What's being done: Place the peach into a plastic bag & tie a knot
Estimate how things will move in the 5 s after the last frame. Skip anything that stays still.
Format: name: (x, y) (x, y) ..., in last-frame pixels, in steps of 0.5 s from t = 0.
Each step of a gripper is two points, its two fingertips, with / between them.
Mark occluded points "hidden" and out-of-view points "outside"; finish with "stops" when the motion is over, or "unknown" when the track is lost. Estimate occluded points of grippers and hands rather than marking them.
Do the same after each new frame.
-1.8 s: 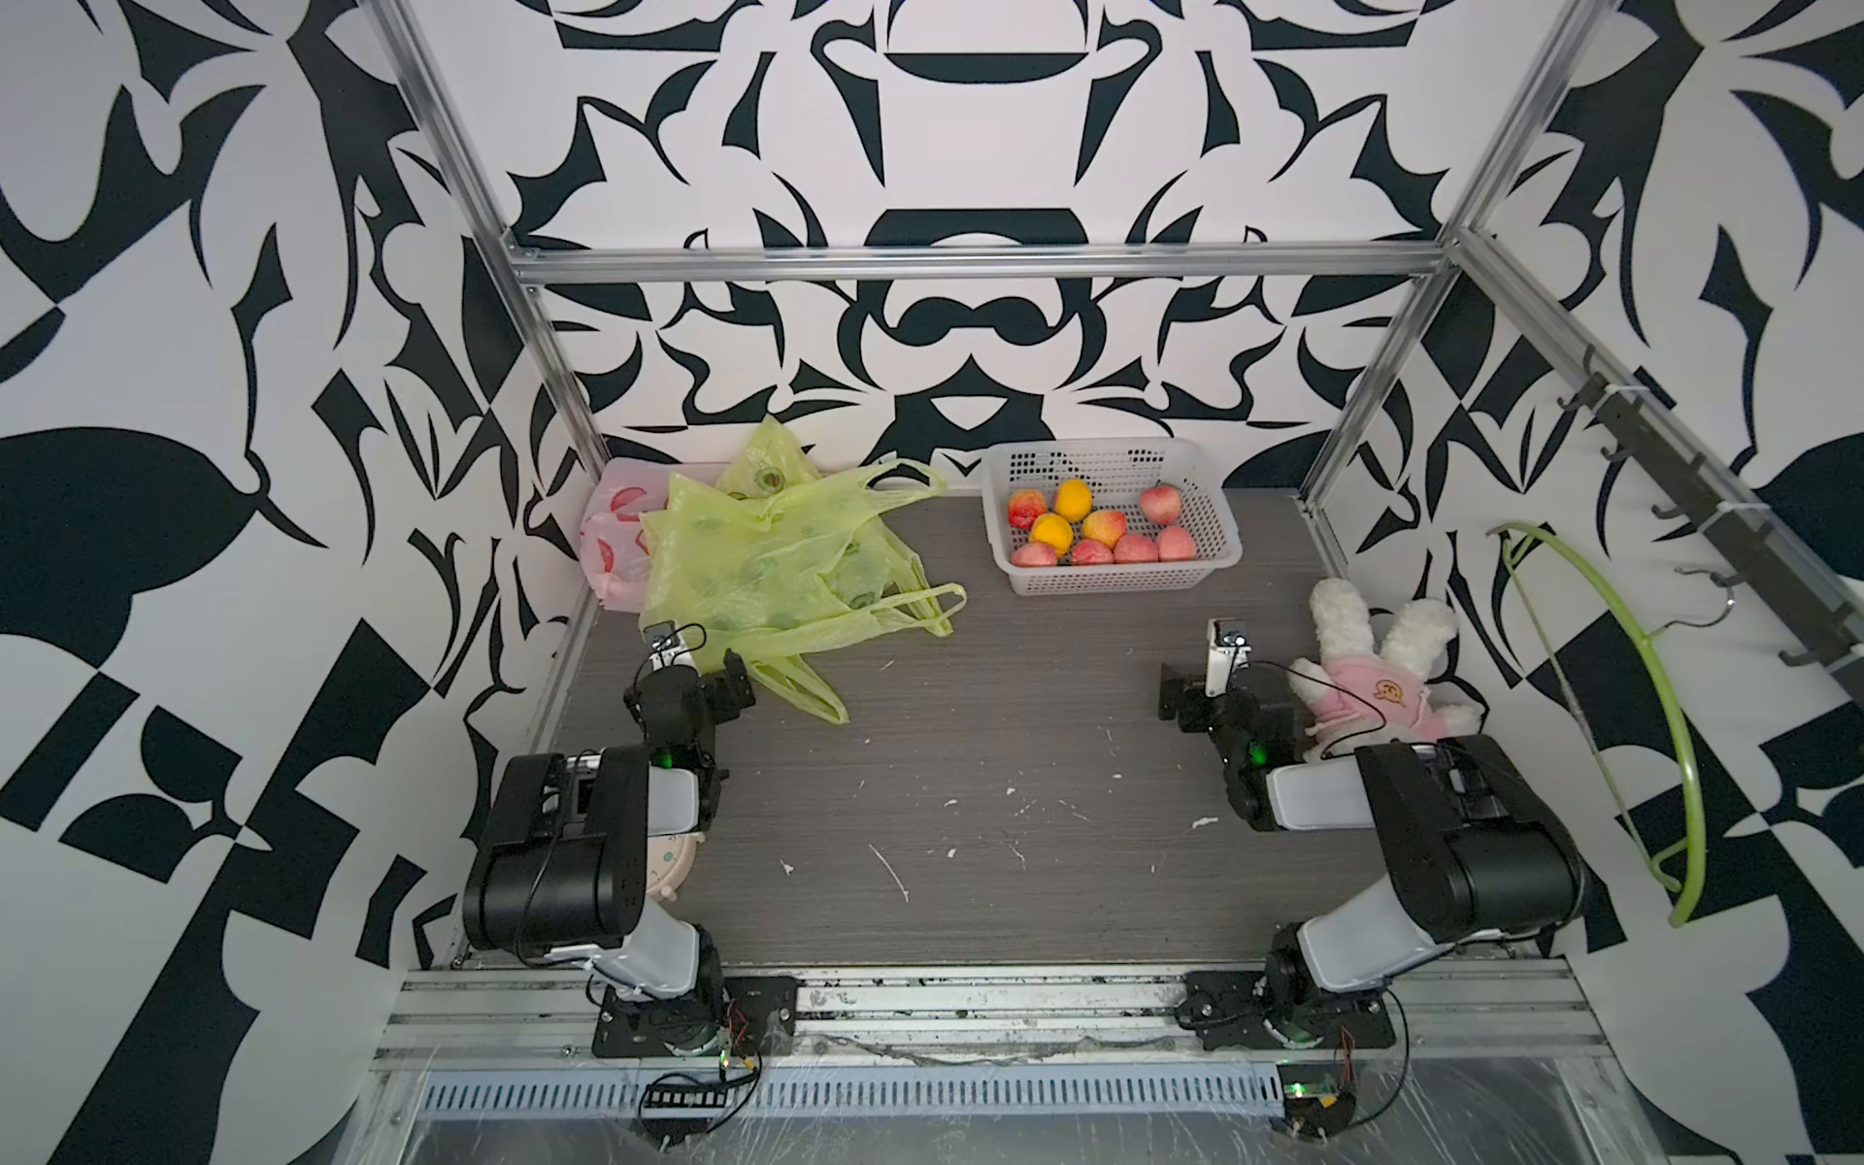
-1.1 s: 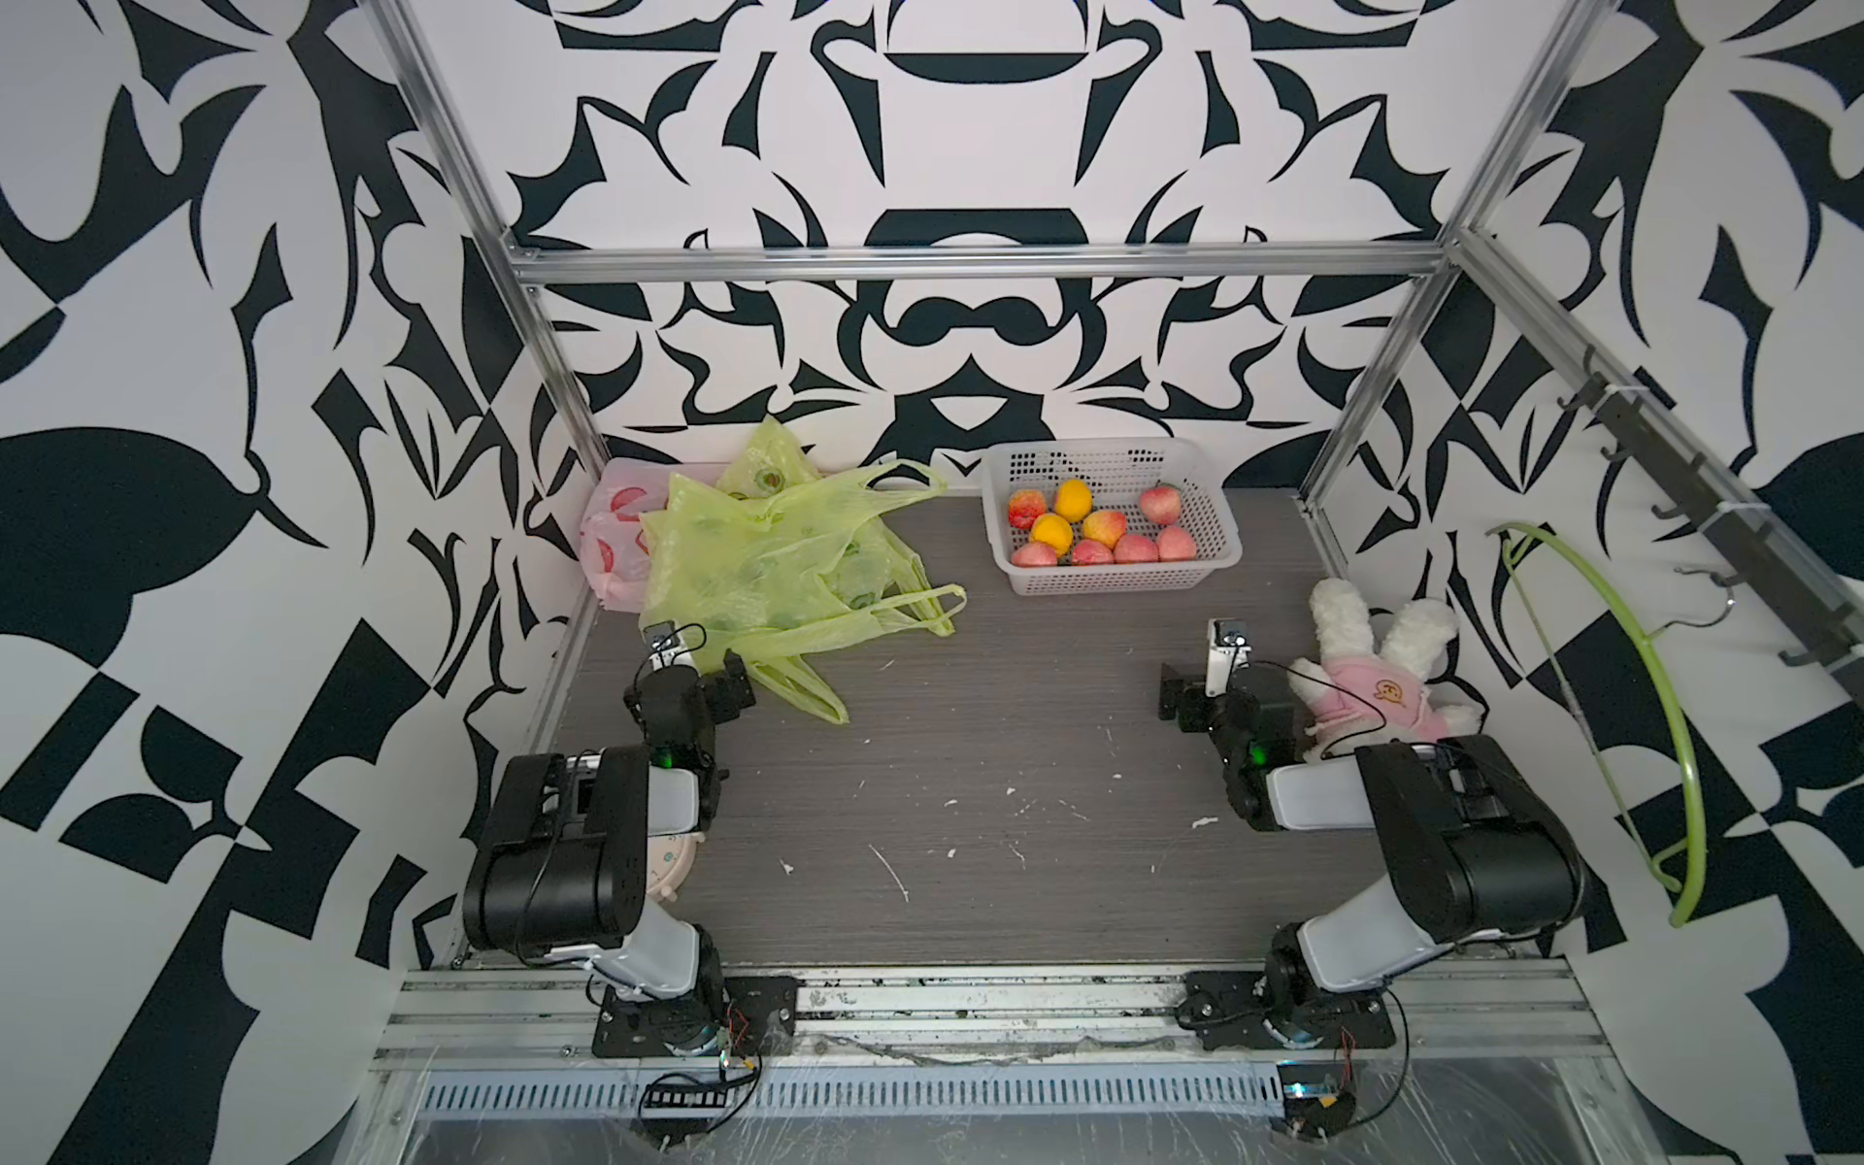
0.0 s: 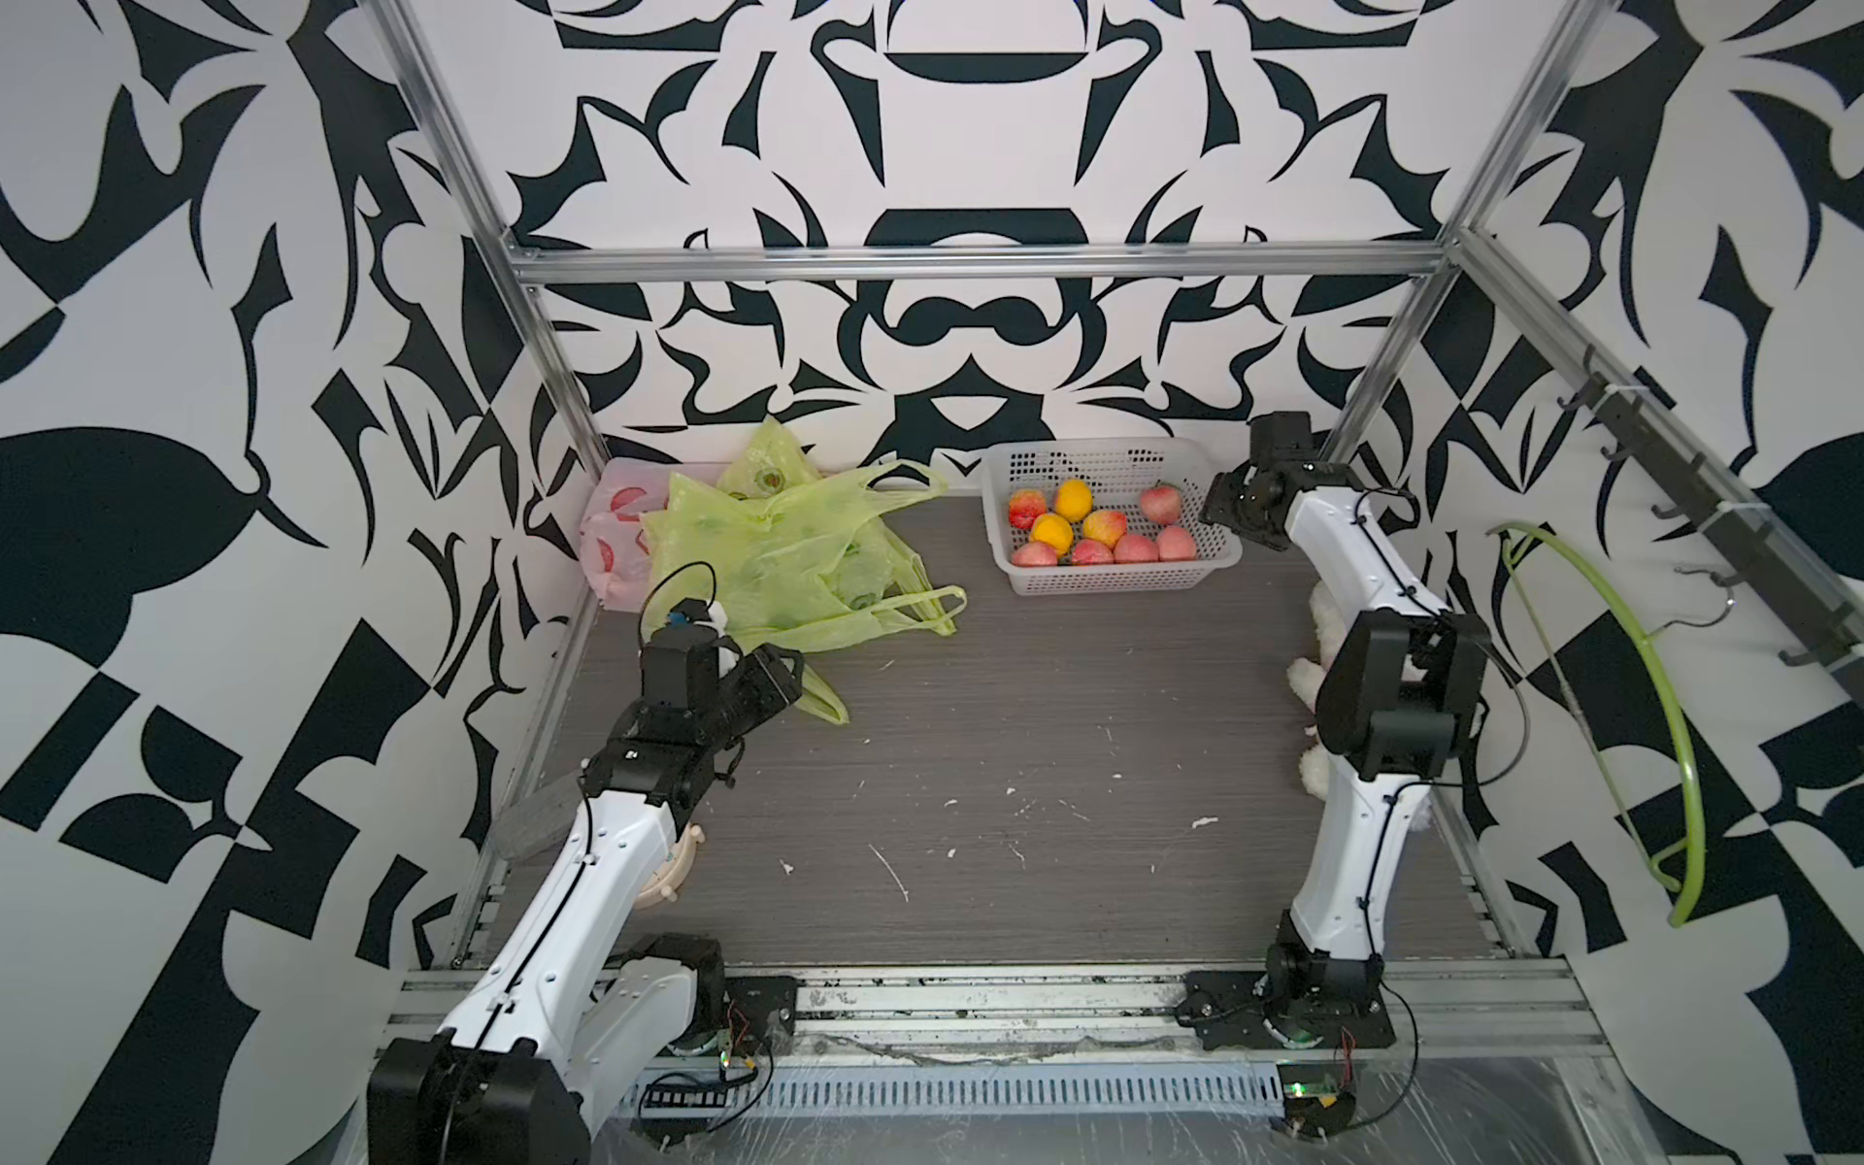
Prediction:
white fruit basket: (1110, 516) (1110, 521) (1096, 551) (1075, 587) (1075, 600) (1091, 600) (1127, 600) (1128, 610) stops
pink peach: (1136, 548) (1136, 555) (1110, 593) (1067, 641) (1054, 655) (1067, 653) (1095, 649) (1094, 662) stops
orange-red peach: (1104, 527) (1106, 532) (1097, 562) (1075, 603) (1069, 617) (1086, 617) (1121, 617) (1120, 629) stops
pink peach: (1089, 553) (1089, 558) (1066, 582) (1028, 612) (1022, 620) (1039, 618) (1075, 612) (1074, 623) stops
left gripper: (786, 649)/(801, 679) (792, 651)/(806, 677) (805, 636)/(818, 662) (846, 610)/(858, 637) (914, 577)/(926, 606) (960, 575)/(967, 603) (1008, 571)/(1011, 603) (924, 587)/(934, 606) (807, 609)/(839, 600) stops
right gripper: (1215, 489)/(1206, 518) (1214, 532)/(1206, 553) (1171, 607)/(1167, 622) (1115, 642)/(1112, 661) (1113, 571)/(1110, 603) (1095, 606)/(1092, 635) (1118, 670)/(1115, 690) (1091, 666)/(1088, 690) (1057, 638)/(1054, 664) stops

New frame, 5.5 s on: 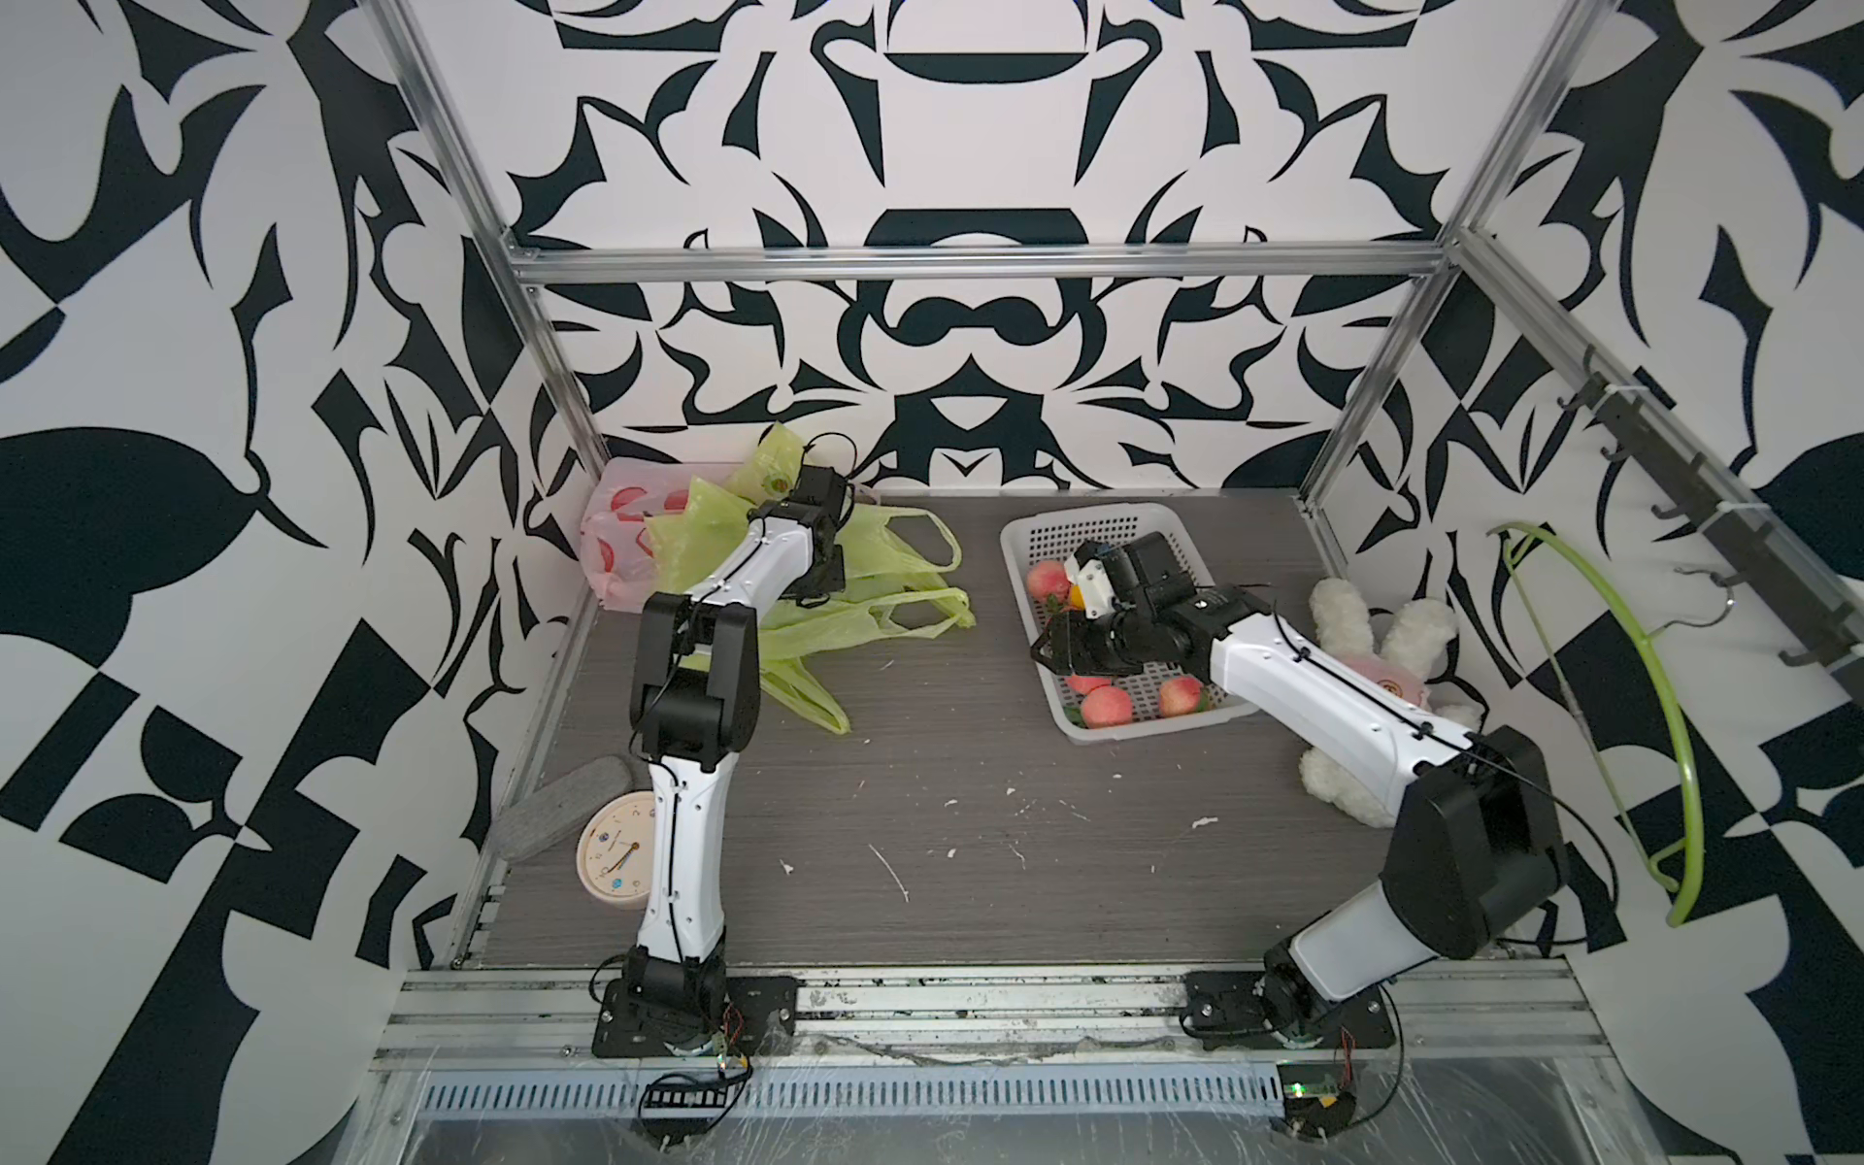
green plastic bag: (795, 556) (815, 582) (856, 598) (905, 617) (917, 619) (927, 613) (924, 612) (933, 619) (963, 616) stops
flat green avocado-print bag: (781, 603) (775, 617) (768, 631) (766, 639) (766, 641) (764, 648) (763, 652) (763, 655) (763, 662) (768, 680) (769, 701)
pink peach: (1086, 670) (1086, 670) (1086, 670) (1086, 670) (1086, 665) (1112, 601) (1034, 562) (871, 633) (880, 659) (910, 677) (912, 686)
left gripper: (807, 597)/(833, 591) (795, 559)/(809, 559) (827, 545)/(832, 549) (869, 564)/(870, 570) (884, 566)/(884, 572) (888, 565)/(888, 571) (891, 563)/(891, 569) (891, 562)/(891, 568) (898, 567)/(898, 573) stops
right gripper: (1040, 638)/(1037, 658) (1037, 592)/(1034, 614) (1078, 599)/(1075, 627) (1088, 633)/(1087, 667) (1079, 642)/(1077, 673) (1101, 592)/(1096, 617) (1028, 554)/(1024, 582) (1036, 545)/(1035, 574) (1117, 594)/(1120, 620) (1115, 566)/(1127, 599) (1061, 528)/(1071, 563)

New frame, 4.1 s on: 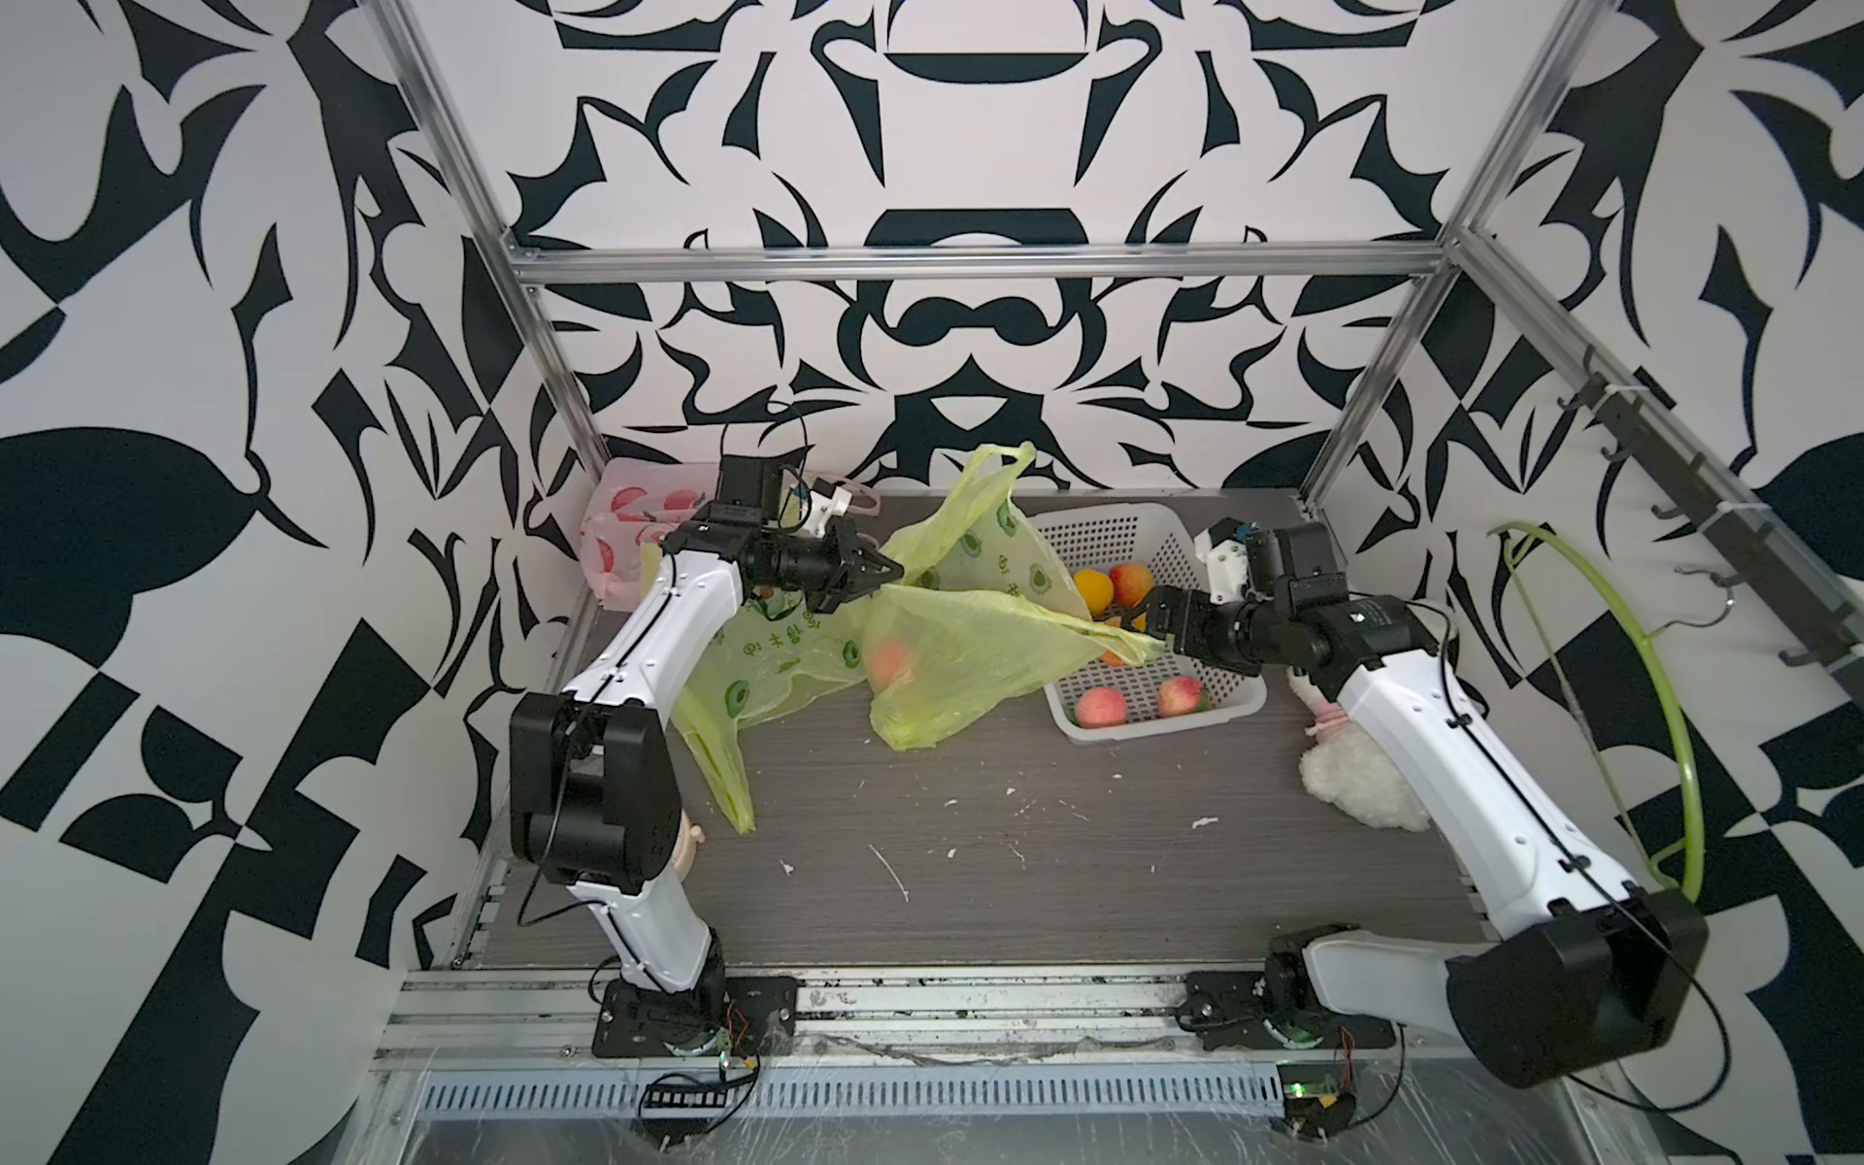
flat green avocado-print bag: (763, 664) (769, 684) (769, 705) stops
orange-red peach: (1118, 641) (1118, 641) (1118, 641) (1118, 641) (1118, 641) (1118, 641) (1115, 637) (1107, 553) hidden (897, 658) (901, 667)
right gripper: (1136, 606)/(1139, 632) (1110, 556)/(1124, 591) (1048, 521)/(1057, 556) (1104, 538)/(1108, 571) (1153, 562)/(1152, 593) (1127, 603)/(1131, 634) (1116, 613)/(1121, 643) (1101, 537)/(1103, 566) (1050, 502)/(1050, 533) (1104, 506)/(1103, 531) (1123, 573)/(1121, 595)

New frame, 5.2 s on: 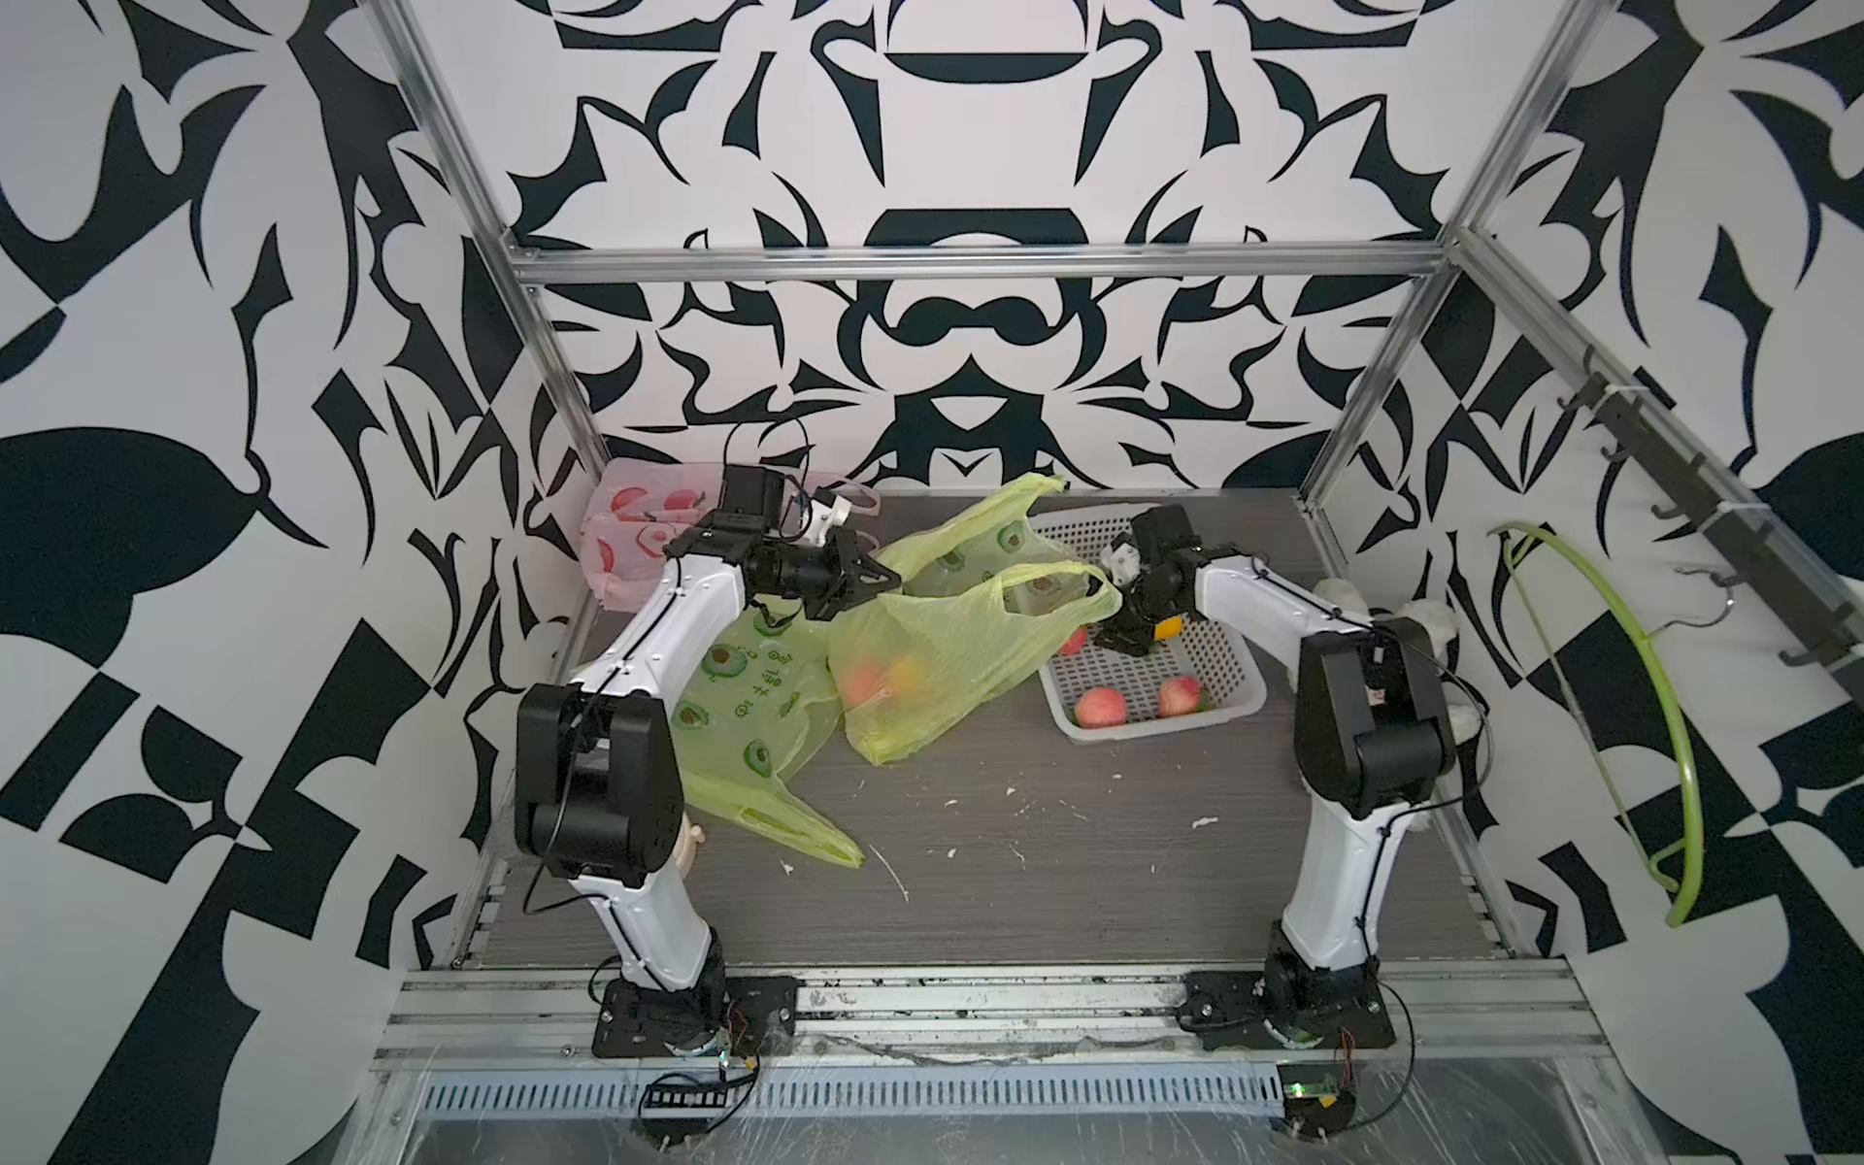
pink peach: (862, 682) (862, 682) (862, 682) (862, 682) (862, 682) (862, 682) (862, 682) (862, 682) (888, 670) (910, 687) (901, 718)
orange-red peach: (903, 673) (903, 675) (903, 676) (903, 676) (903, 679) (903, 682) (903, 682) (906, 682) (926, 679) (945, 696) (937, 728)
pink peach: (1069, 635) (1088, 599) (1104, 531) (994, 597) (919, 655) (900, 670) (900, 670) (903, 664) (935, 635) (940, 643) (918, 672)
left gripper: (900, 577)/(900, 582) (900, 577)/(900, 582) (900, 577)/(900, 582) (900, 577)/(900, 582) (900, 577)/(900, 582) (900, 577)/(900, 582) (900, 577)/(900, 582) (903, 577)/(903, 582) (894, 539)/(891, 565) (892, 492)/(885, 525) (925, 479)/(916, 505)
right gripper: (1098, 617)/(1098, 641) (1092, 579)/(1096, 607) (1091, 516)/(1095, 543) (1038, 514)/(1037, 540) (1035, 507)/(1034, 534) (1048, 489)/(1048, 516) (1016, 481)/(1016, 504) (1019, 475)/(1019, 489) (1008, 437)/(1008, 446) (974, 448)/(974, 457) (943, 461)/(943, 470)

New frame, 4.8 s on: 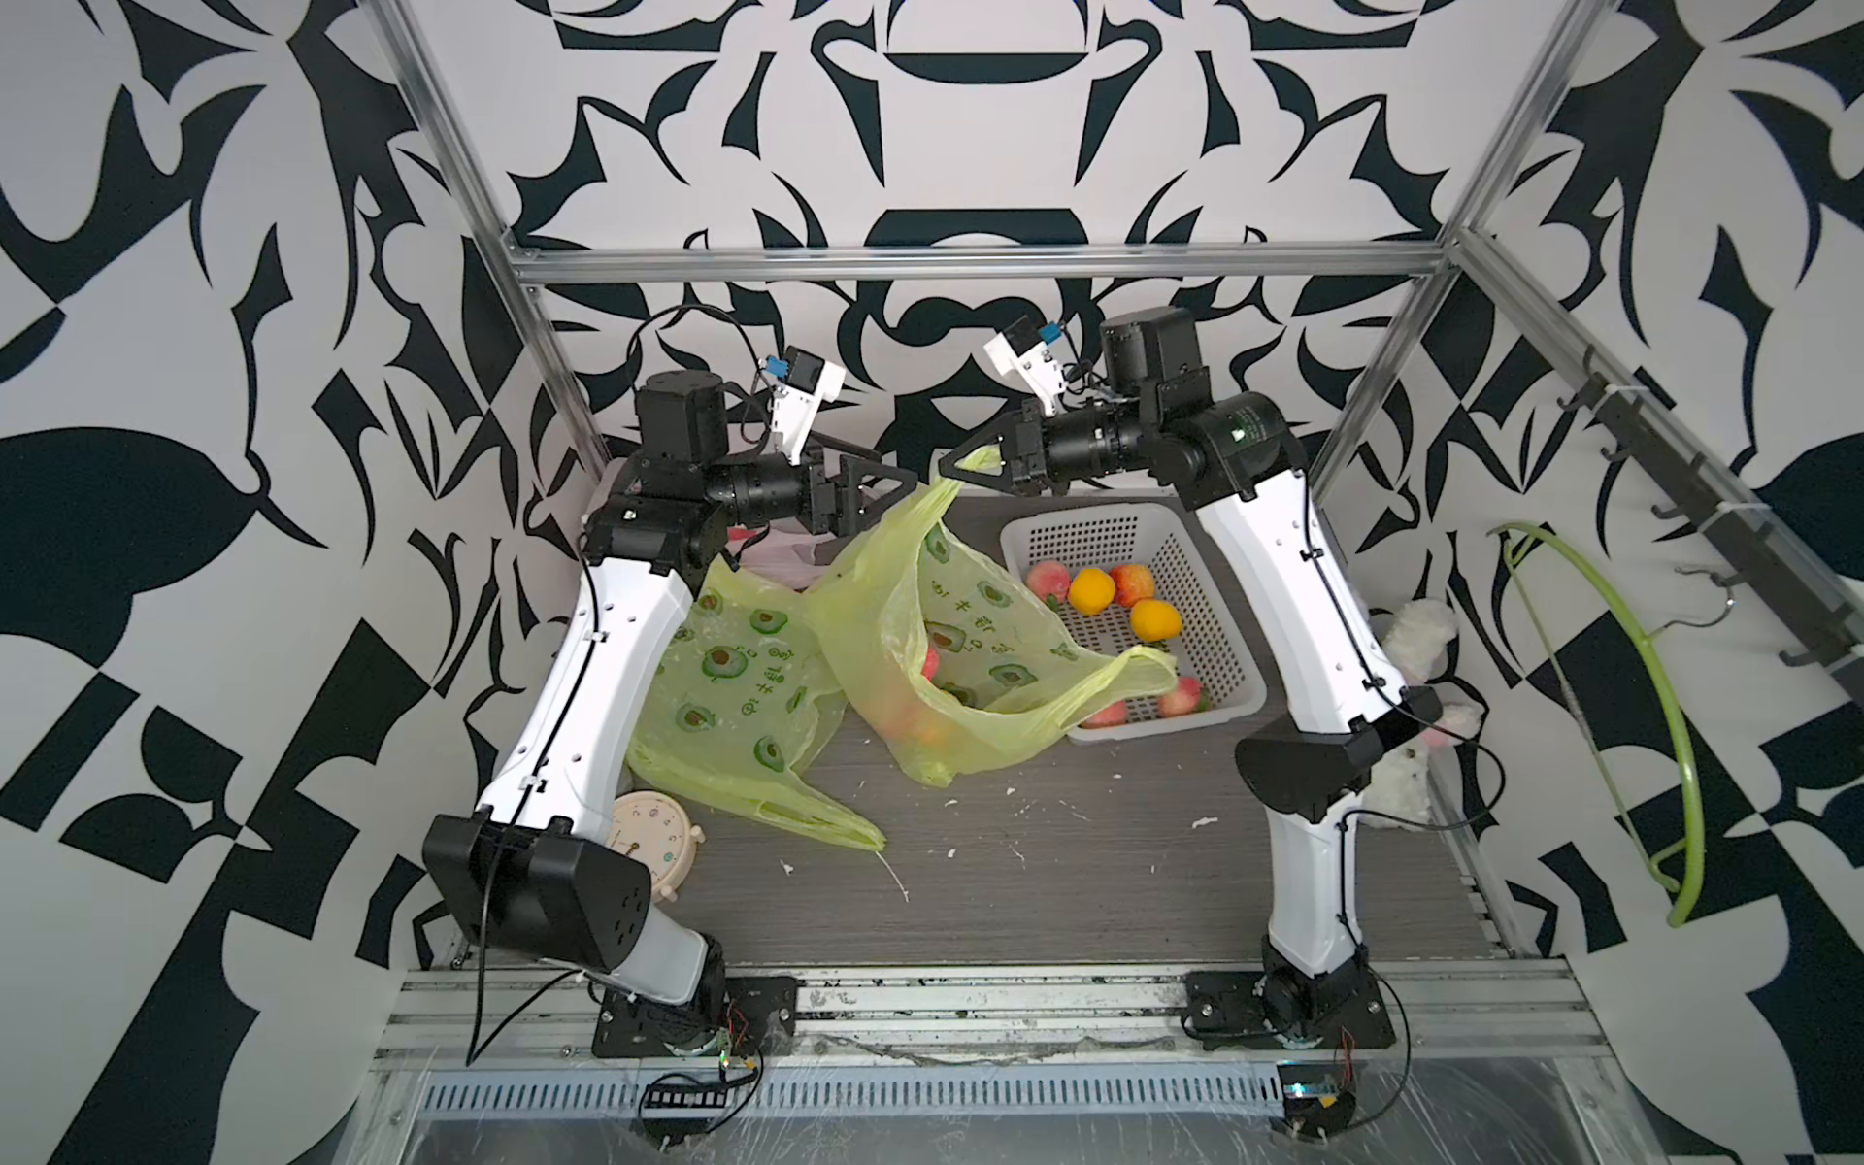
green plastic bag: (958, 644) (958, 649) (965, 666) (951, 661) (943, 658) (939, 658) (935, 658) (977, 651) (992, 657) (979, 682) (979, 682)
pink peach: (900, 714) (902, 726) (915, 735) (903, 749) (897, 750) (893, 748) (888, 746) (963, 757) (987, 769) (950, 781) (950, 781)
orange-red peach: (935, 725) (940, 732) (952, 732) (941, 754) (934, 758) (928, 756) (923, 754) (1000, 762) (1028, 775) (993, 798) (993, 792)
pink peach: (920, 664) (915, 683) (931, 683) (921, 691) (915, 692) (912, 689) (909, 687) (956, 713) (959, 735) (909, 749) (906, 749)
left gripper: (914, 475)/(906, 504) (941, 484)/(932, 506) (942, 493)/(940, 504) (931, 488)/(931, 497) (927, 483)/(927, 492) (925, 479)/(925, 488) (923, 475)/(923, 483) (923, 486)/(923, 494) (915, 500)/(915, 509) (900, 513)/(900, 521) (900, 510)/(900, 518)
right gripper: (947, 460)/(947, 469) (937, 463)/(937, 471) (933, 465)/(933, 474) (1032, 529)/(1041, 559) (1059, 565)/(1070, 597) (1061, 591)/(1071, 619) (1063, 617)/(1072, 641) (1041, 523)/(1046, 541) (1020, 478)/(1023, 494) (1016, 492)/(1028, 518) (1095, 533)/(1113, 577)

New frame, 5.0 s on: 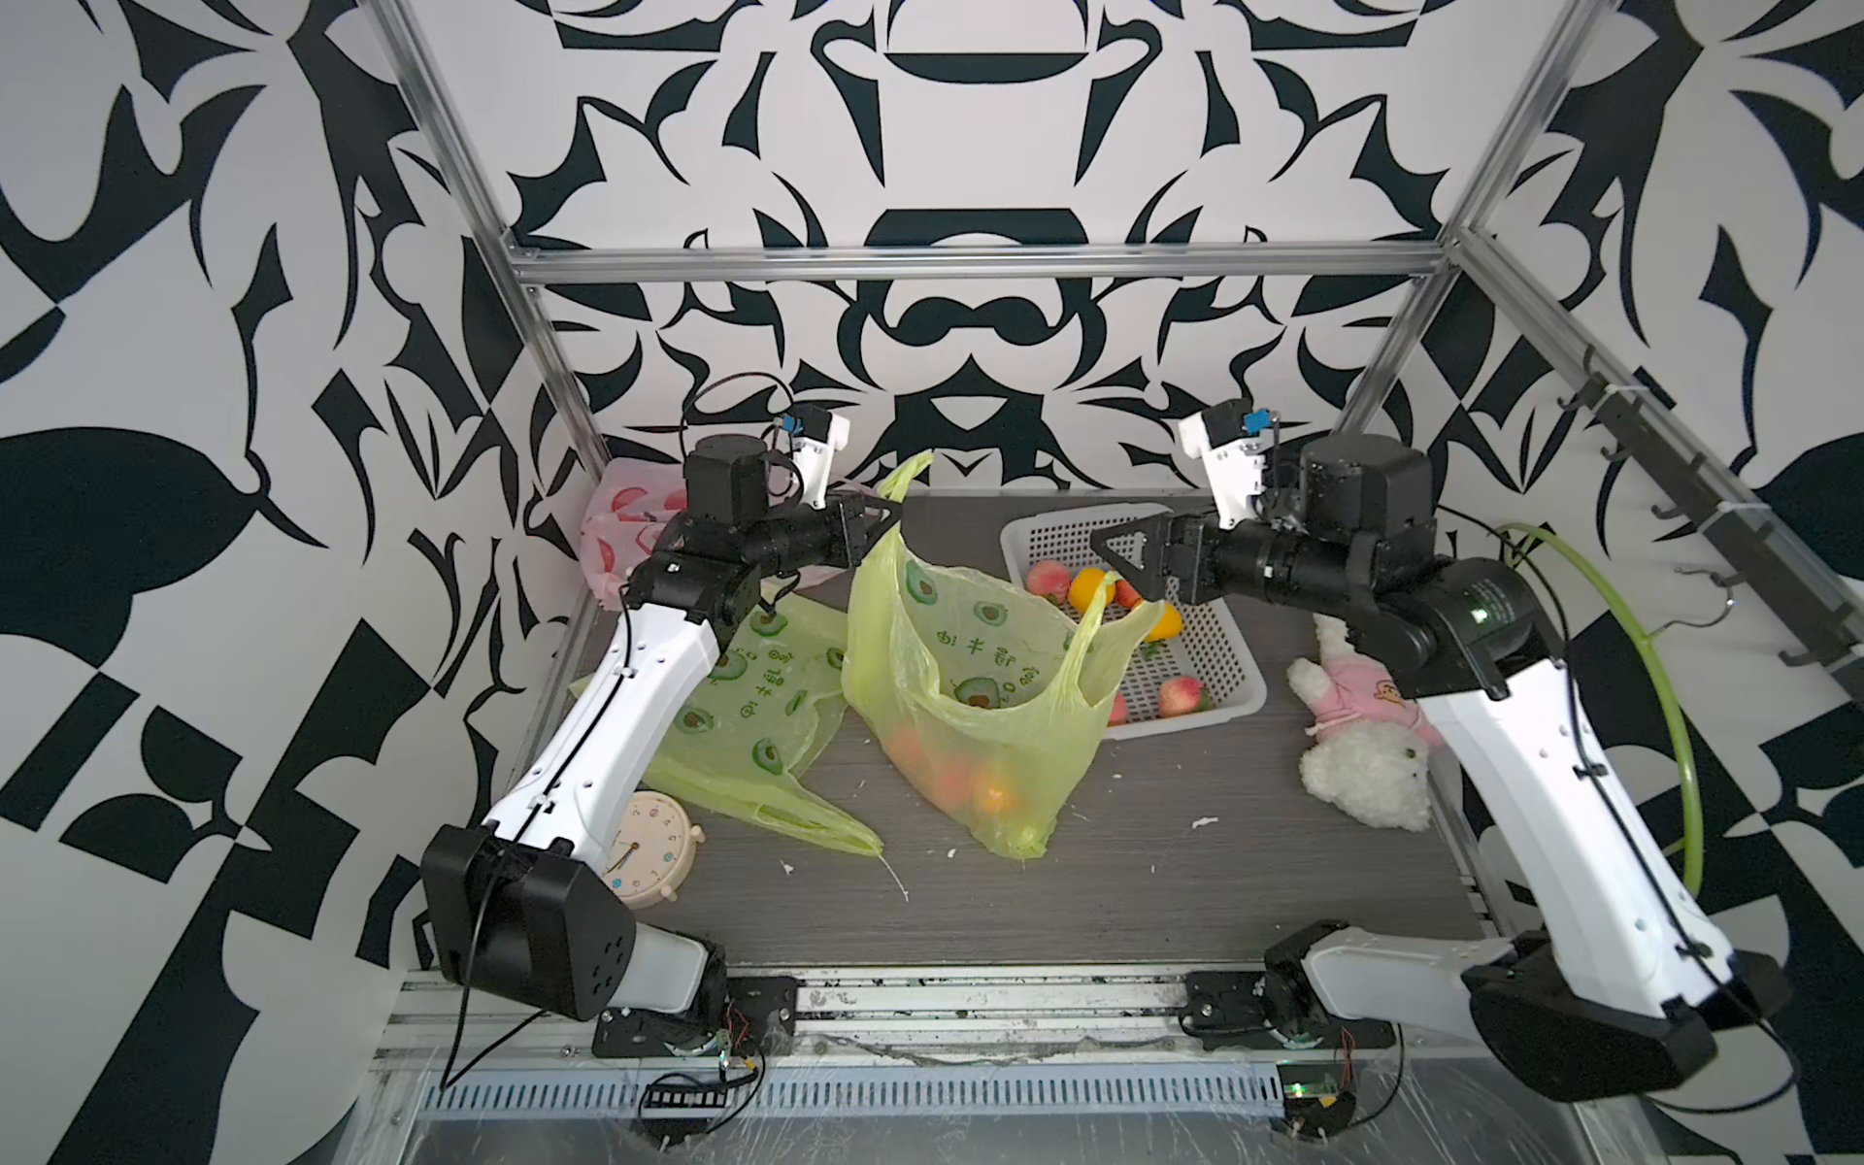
left gripper: (900, 510)/(900, 518) (898, 508)/(898, 517) (897, 507)/(897, 516) (897, 507)/(897, 516) (897, 507)/(897, 516) (923, 539)/(923, 548) (938, 568)/(935, 580) (946, 566)/(943, 588) (952, 566)/(949, 591) stops
right gripper: (1095, 533)/(1113, 577) (1077, 558)/(1100, 604) (1060, 573)/(1085, 619) (1067, 578)/(1084, 614) (1101, 600)/(1107, 612) (950, 530)/(952, 548) (926, 527)/(929, 545) (932, 529)/(937, 549) (936, 532)/(942, 552) (934, 528)/(940, 549) (927, 520)/(933, 541)

